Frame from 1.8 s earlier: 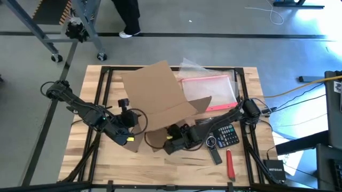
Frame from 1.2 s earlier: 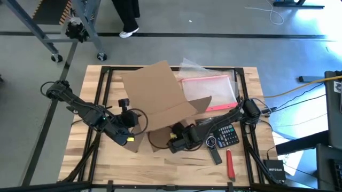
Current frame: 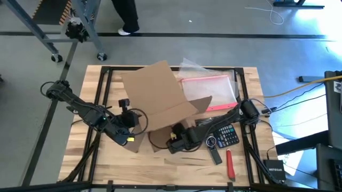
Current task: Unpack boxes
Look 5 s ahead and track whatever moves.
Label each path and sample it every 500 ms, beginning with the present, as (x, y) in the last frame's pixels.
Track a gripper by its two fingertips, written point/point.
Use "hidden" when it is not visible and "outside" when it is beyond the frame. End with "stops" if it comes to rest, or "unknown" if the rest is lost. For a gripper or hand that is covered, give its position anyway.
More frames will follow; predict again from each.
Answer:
brown cardboard box: (159, 106) (159, 106) (159, 106) (159, 106) (156, 105) (151, 105) (151, 105) (151, 105) (151, 105) stops
robot's left gripper: (141, 117)/(141, 117) (141, 117)/(141, 117) (141, 117)/(141, 117) (141, 117)/(141, 117) (135, 114)/(135, 114) (132, 116)/(132, 116) (133, 116)/(133, 117) (134, 117)/(134, 117) (135, 117)/(135, 117) (136, 118)/(136, 118) (138, 120)/(138, 121)
robot's right gripper: (171, 141)/(182, 135) (171, 142)/(183, 137) (174, 141)/(182, 137) (180, 138)/(188, 131) (193, 129)/(200, 121) (198, 130)/(205, 121) (189, 133)/(197, 124) (154, 144)/(161, 133) (147, 126)/(155, 117) (148, 110)/(156, 104) (152, 97)/(155, 96)

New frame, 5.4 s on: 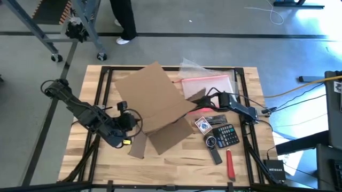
robot's left gripper: (139, 122)/(140, 122) (140, 121)/(140, 121) (139, 120)/(139, 120) (139, 120)/(139, 120) (139, 120)/(139, 120) (138, 126)/(138, 126) (139, 127)/(139, 127) stops
robot's right gripper: (153, 96)/(155, 95) (154, 104)/(156, 103) (156, 124)/(157, 123) (176, 137)/(177, 136) (179, 140)/(180, 139) (150, 137)/(151, 135) (143, 119)/(144, 117) (140, 114)/(143, 109) (136, 112)/(139, 106) (129, 104)/(132, 98) (132, 111)/(134, 105)

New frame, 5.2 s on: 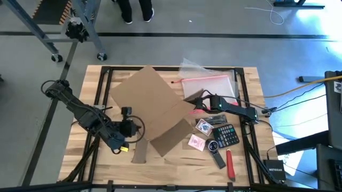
brown cardboard box: (151, 111) (151, 111) (150, 114) (149, 116) (147, 114) (146, 114) stops
robot's left gripper: (140, 129)/(140, 129) (140, 129)/(140, 129) (135, 133)/(135, 133) stops
robot's right gripper: (134, 113)/(136, 106) (136, 114)/(137, 108) (136, 124)/(138, 118) (130, 117)/(133, 110) (127, 110)/(129, 103) (126, 113)/(128, 107) (128, 115)/(128, 115) (135, 125)/(135, 125) (129, 113)/(129, 113) (125, 103)/(125, 103) (133, 111)/(133, 111)

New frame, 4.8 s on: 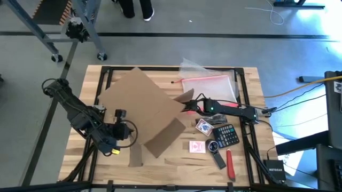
robot's left gripper: (133, 133)/(133, 133) (133, 133)/(133, 133) (133, 132)/(133, 132) (133, 132)/(133, 132) (133, 132)/(133, 132) (131, 133)/(131, 133) (134, 133)/(134, 133) (135, 129)/(135, 129) (133, 129)/(133, 129) (133, 128)/(133, 128) (131, 125)/(131, 125)
robot's right gripper: (130, 108)/(130, 108) (141, 115)/(141, 115) (126, 112)/(126, 112) (124, 103)/(124, 103) (128, 111)/(128, 110) (138, 117)/(138, 117) (135, 116)/(135, 116) (134, 117)/(134, 117) (145, 129)/(145, 129) (145, 129)/(145, 129) (155, 134)/(155, 134)

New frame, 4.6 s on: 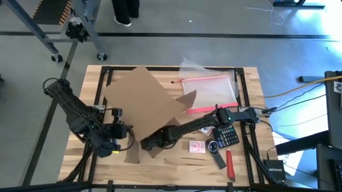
robot's left gripper: (133, 127)/(133, 127) (131, 125)/(131, 125) (131, 125)/(131, 125) (131, 125)/(131, 125) (131, 125)/(131, 125) (131, 124)/(131, 125) (132, 123)/(132, 123) (127, 113)/(127, 113) (117, 102)/(117, 102) stops
robot's right gripper: (144, 129)/(144, 129) (159, 136)/(159, 136) (172, 140)/(172, 140) (151, 118)/(151, 118) (162, 118)/(162, 118) (179, 128)/(179, 128) (182, 133)/(182, 133) (181, 131)/(181, 131) (182, 128)/(182, 128) (172, 132)/(173, 127) (166, 138)/(166, 130)

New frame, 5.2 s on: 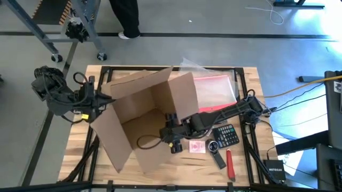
brown cardboard box: (145, 115) (142, 112) (138, 109) (139, 109) (141, 112) (139, 117) (138, 116) (137, 113) (137, 112) (136, 115) (138, 117)
robot's left gripper: (116, 99)/(116, 99) (116, 95)/(116, 95) (116, 95)/(116, 95) (116, 97)/(116, 97) (116, 97)/(116, 97) (111, 92)/(111, 92) (108, 88)/(108, 88) (108, 87)/(108, 87) (108, 87)/(108, 87) (109, 89)/(109, 89) (110, 90)/(110, 93)
robot's right gripper: (164, 138)/(163, 130) (159, 135)/(159, 128) (151, 130)/(151, 128) (152, 126)/(152, 126) (165, 121)/(166, 119) (176, 129)/(177, 122) (177, 133)/(178, 127) (175, 126)/(177, 122) (174, 117)/(176, 113) (174, 120)/(174, 120) (181, 122)/(181, 122)

